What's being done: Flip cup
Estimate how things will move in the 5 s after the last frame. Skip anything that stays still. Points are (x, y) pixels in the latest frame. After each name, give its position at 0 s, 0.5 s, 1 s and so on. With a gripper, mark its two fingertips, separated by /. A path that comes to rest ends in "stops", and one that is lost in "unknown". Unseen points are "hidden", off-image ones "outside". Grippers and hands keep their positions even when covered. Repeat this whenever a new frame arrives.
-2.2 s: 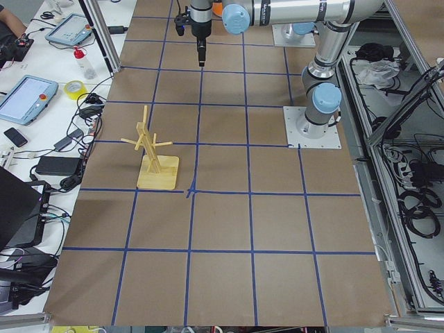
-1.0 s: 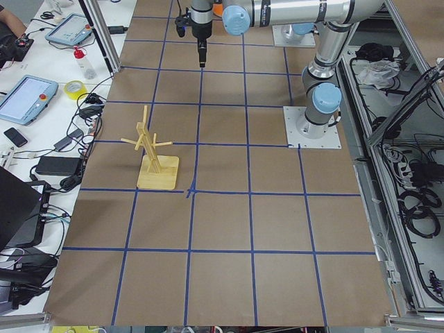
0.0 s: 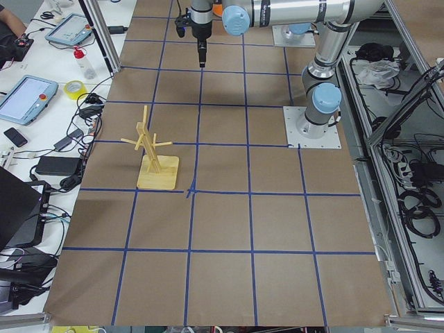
robot's right gripper: outside (186, 4)/outside (185, 7)/outside (186, 14)/(189, 5) (186, 17)/(187, 8) (188, 19)/(189, 10) (189, 19)/(190, 10) (189, 20)/(191, 11) (190, 20)/(192, 12) (190, 17)/(190, 9) (189, 31)/(185, 23)

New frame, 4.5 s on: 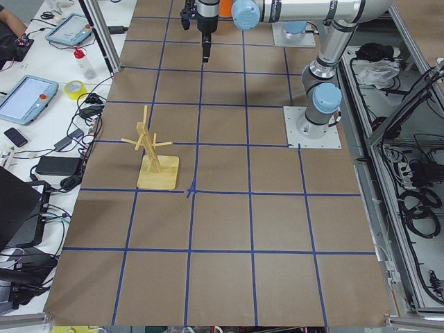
light blue cup: hidden (189, 27) (193, 45) (196, 55) (197, 62) (199, 70) (198, 73) (197, 75) (197, 76) stops
robot's left gripper: (205, 63)/(205, 49) (206, 63)/(206, 49) (206, 65)/(205, 50) (205, 65)/(205, 50) (205, 66)/(205, 52) (205, 67)/(205, 52) (205, 68)/(205, 53) (205, 68)/(205, 54) (206, 69)/(205, 55) (206, 73)/(206, 59) (203, 70)/(201, 54)
robot's right gripper: (189, 17)/(190, 10) (189, 32)/(185, 25) (199, 51)/(189, 45) (203, 69)/(189, 65) (206, 73)/(192, 71) (206, 76)/(192, 74) (207, 78)/(193, 76) (204, 73)/(188, 70) (202, 48)/(186, 43) (208, 19)/(196, 11) (209, 2)/outside

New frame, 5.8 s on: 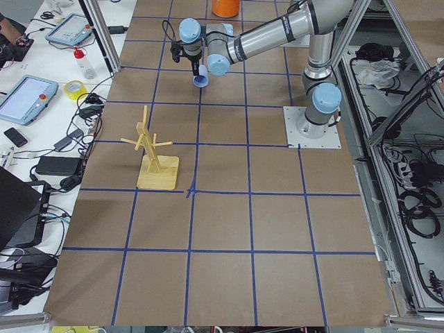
light blue cup: (201, 76) (201, 76) (201, 76) (198, 76) (195, 75) (191, 75) (174, 79) (166, 100) (167, 106) (169, 110) (170, 111)
robot's left gripper: (197, 73)/(195, 56) (196, 78)/(195, 61) (199, 81)/(197, 65) (201, 78)/(199, 67) (195, 71)/(194, 68) (188, 69)/(188, 68) (173, 71)/(173, 70) (165, 94)/(165, 93) (168, 104)/(168, 103) (167, 105)/(168, 101) (170, 95)/(171, 83)

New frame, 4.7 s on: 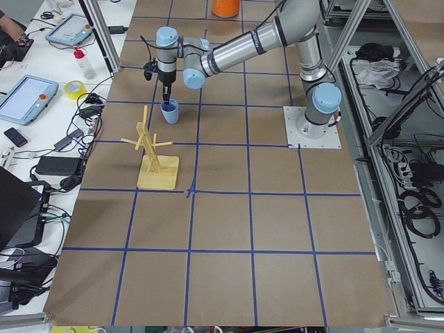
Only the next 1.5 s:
robot's left gripper: (167, 104)/(168, 97) (175, 88)/(176, 75) (190, 72)/(191, 58) (203, 62)/(203, 48)

